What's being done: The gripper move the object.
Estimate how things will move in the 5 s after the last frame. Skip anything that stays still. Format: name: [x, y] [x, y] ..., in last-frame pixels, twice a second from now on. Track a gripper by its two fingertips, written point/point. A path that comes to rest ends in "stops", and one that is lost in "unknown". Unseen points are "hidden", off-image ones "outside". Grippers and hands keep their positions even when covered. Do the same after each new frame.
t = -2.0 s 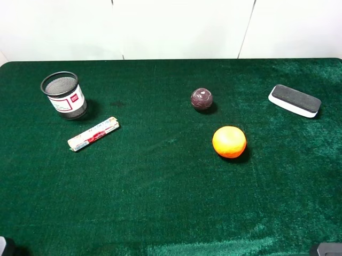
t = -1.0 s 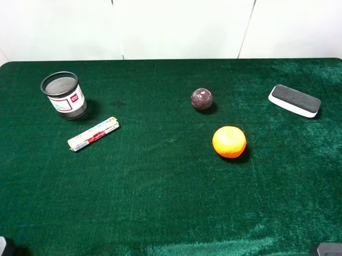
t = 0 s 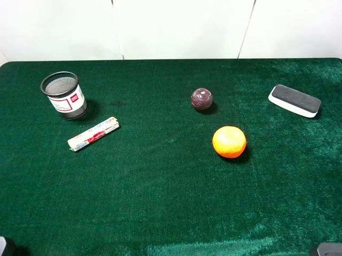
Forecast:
black and white board eraser: [295, 101] [295, 101] [295, 101] [295, 101] [295, 101] [295, 101] [295, 101] [295, 101] [294, 101] [295, 100] [301, 92]
black robot gripper: outside outside outside [332, 53]/[336, 47] [312, 78]/[317, 68] [297, 93]/[306, 78] [292, 106]/[302, 87] [288, 114]/[299, 92] [287, 115]/[298, 95] [289, 111]/[298, 95] [296, 105]/[303, 89]

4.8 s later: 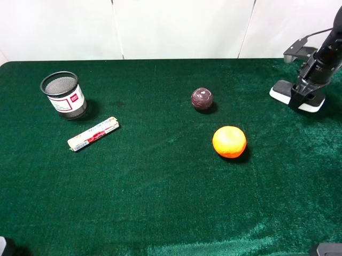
black and white board eraser: [298, 96] [305, 86] [287, 77] [239, 77] [182, 99] [148, 136] [140, 158] [140, 161] stops
black robot gripper: [293, 108]/[301, 92] [300, 99]/[307, 83] [283, 91]/[289, 75] [237, 93]/[242, 76] [186, 116]/[189, 96] [153, 157]/[156, 133] [145, 182]/[149, 154] [144, 185]/[149, 154] [143, 186]/[149, 154] [140, 175]/[145, 145] [154, 162]/[155, 136]

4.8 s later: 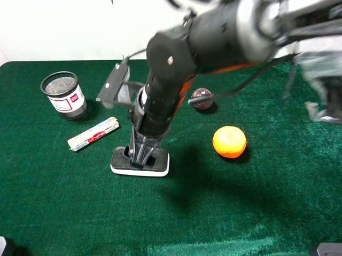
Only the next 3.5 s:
black robot gripper: [136, 166]/[143, 138] [192, 153]/[182, 131] [248, 140]/[222, 125] [284, 161]/[312, 103] [323, 187]/[341, 128] outside outside outside

